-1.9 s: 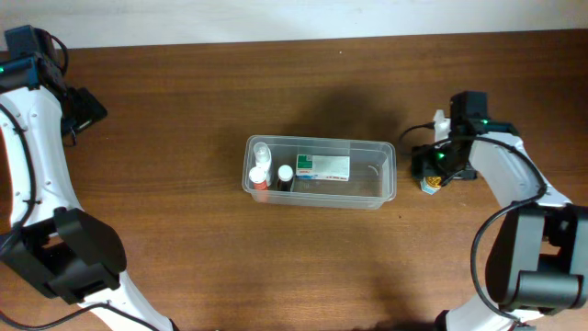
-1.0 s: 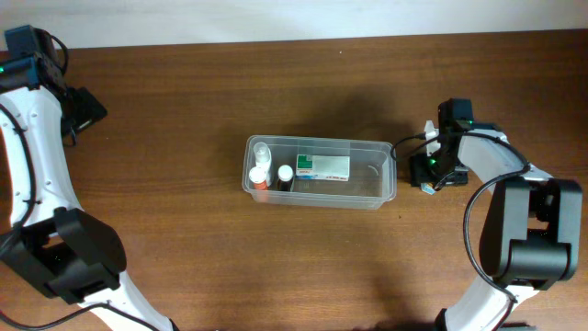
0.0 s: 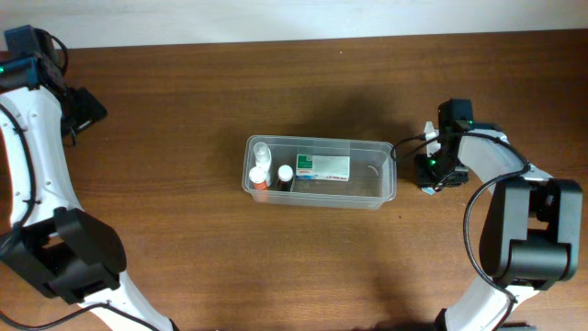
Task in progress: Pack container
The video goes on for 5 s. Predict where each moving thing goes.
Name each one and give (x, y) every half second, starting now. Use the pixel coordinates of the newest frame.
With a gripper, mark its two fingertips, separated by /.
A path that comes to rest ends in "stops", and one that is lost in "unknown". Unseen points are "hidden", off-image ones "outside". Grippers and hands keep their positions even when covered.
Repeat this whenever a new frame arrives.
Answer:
small jar with gold lid: (431, 184) (431, 184) (437, 172) hidden hidden hidden (363, 179) (363, 182) (364, 185) stops
robot's right gripper: (418, 183)/(434, 183) (420, 182)/(432, 182) (425, 167)/(438, 167) (390, 159)/(403, 157) (350, 169)/(362, 166) (348, 175)/(361, 173) (351, 176)/(363, 175) (351, 184)/(364, 182) (351, 186)/(365, 184) (351, 187)/(366, 185) (346, 168)/(377, 163)

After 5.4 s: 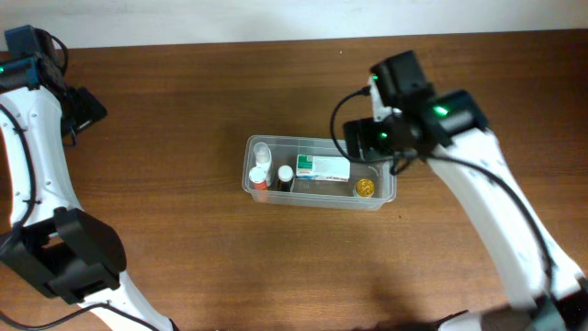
robot's right gripper: (352, 145)/(399, 138) (416, 203)/(474, 191) (440, 269)/(498, 255) (442, 255)/(502, 243) (429, 218)/(483, 211) (415, 198)/(464, 194) (420, 191)/(469, 185) (412, 192)/(459, 187) (402, 200)/(447, 196) stops

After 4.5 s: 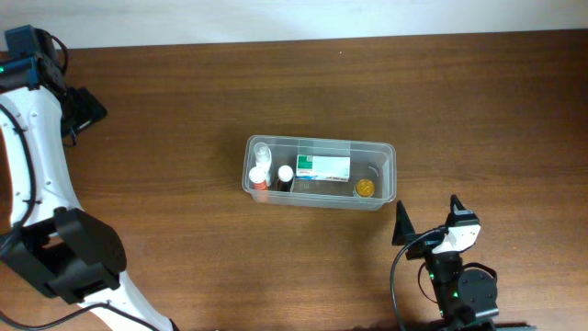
robot's left gripper: (49, 150)/(92, 123) (49, 150)/(92, 123) (55, 147)/(98, 121) (108, 106)/(161, 86) (142, 100)/(203, 87) (108, 163)/(173, 147) (116, 267)/(162, 238) (145, 214)/(183, 196) (161, 195)/(211, 200) (164, 208)/(213, 213) (152, 211)/(202, 210)

